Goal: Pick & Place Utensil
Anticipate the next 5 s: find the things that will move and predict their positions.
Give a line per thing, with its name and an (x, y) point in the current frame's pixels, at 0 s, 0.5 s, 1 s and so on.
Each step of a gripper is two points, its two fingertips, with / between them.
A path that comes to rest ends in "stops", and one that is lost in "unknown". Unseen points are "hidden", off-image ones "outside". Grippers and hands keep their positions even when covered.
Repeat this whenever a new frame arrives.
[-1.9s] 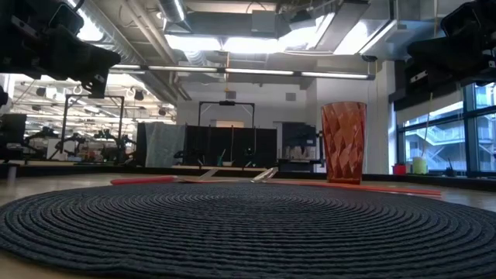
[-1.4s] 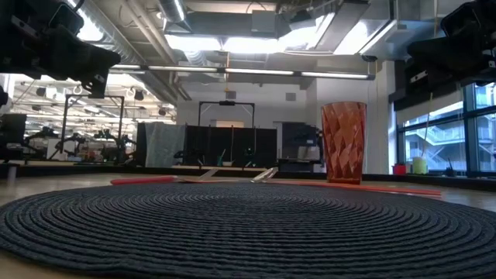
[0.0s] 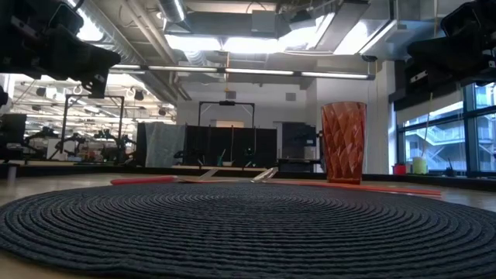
robot's left gripper: (118, 58)/(118, 58) (118, 55)/(118, 54) (120, 45)/(120, 45) (122, 39)/(122, 38) (133, 46)/(133, 45) (140, 33)/(140, 32) (130, 33)/(130, 33) outside outside outside outside
robot's right gripper: (405, 40)/(403, 42) (405, 40)/(403, 42) (405, 40)/(403, 41) (405, 36)/(403, 38) (404, 29)/(402, 31) (392, 38)/(390, 40) (394, 38)/(392, 39) (398, 44)/(396, 45) (398, 48)/(396, 49) (405, 45)/(403, 47) (405, 44)/(403, 46)

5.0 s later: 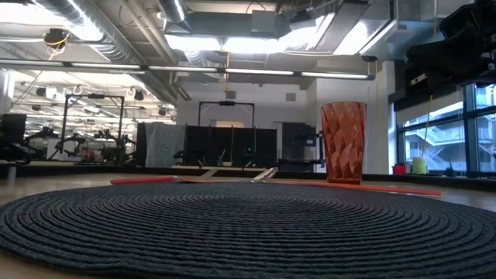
black bowl: hidden hidden hidden (0, 136) (0, 138) (0, 139) (2, 136) (8, 133) (65, 85) (232, 112) (263, 145)
robot's left gripper: outside outside outside outside outside outside outside outside outside (234, 73)/(234, 73) (249, 104)/(249, 103)

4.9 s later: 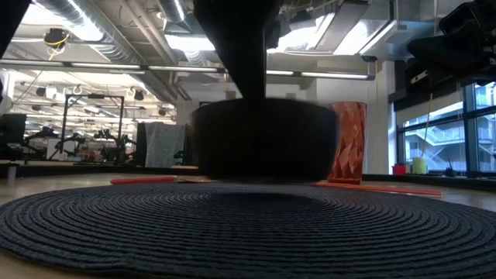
black bowl: (264, 140) (260, 161) stops
robot's left gripper: (251, 101)/(251, 101) (245, 125)/(244, 125) (246, 123)/(244, 120) (266, 61)/(267, 38) outside outside outside (285, 5)/(285, 5) (159, 7)/(159, 7) (152, 32)/(151, 32) (141, 41)/(141, 41)
robot's right gripper: (406, 38)/(403, 40) (406, 36)/(403, 38) (405, 37)/(403, 39) (405, 37)/(403, 39) (404, 38)/(401, 40) (388, 44)/(387, 46) (389, 47)/(388, 48) (389, 49)/(387, 50) (387, 51)/(385, 53) (389, 52)/(388, 53) (390, 37)/(388, 38)

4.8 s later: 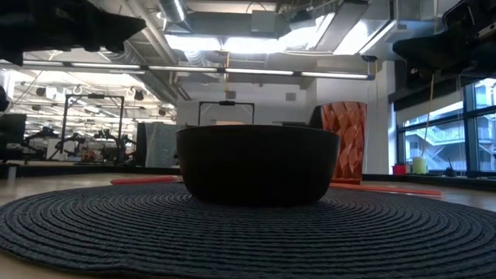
robot's left gripper: (142, 23)/(142, 23) (131, 40)/(131, 40) (123, 34)/(123, 34) (130, 56)/(130, 56) (130, 49)/(130, 49) stops
robot's right gripper: (390, 39)/(388, 40) (389, 35)/(387, 36) (387, 35)/(386, 37) (383, 41)/(382, 42) (382, 42)/(381, 43) (382, 33)/(381, 35) (371, 12)/(371, 13) (338, 26)/(338, 27) (334, 39)/(336, 42) (336, 58)/(333, 59) (339, 58)/(334, 59)

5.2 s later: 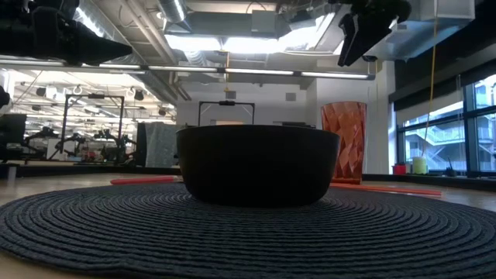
red faceted tumbler: (344, 143) (344, 143) (344, 143) (344, 143) (344, 143) (344, 143) (344, 143) (344, 143) (346, 142) (338, 109) (363, 83)
robot's right gripper: (339, 58)/(334, 59) (347, 68)/(342, 69) (347, 73)/(341, 75) (342, 78)/(338, 82) (337, 96)/(333, 99) (343, 103)/(340, 106) (341, 108)/(337, 110) (343, 114)/(341, 115) (343, 114)/(343, 114) (337, 80)/(337, 80) (360, 52)/(360, 52)

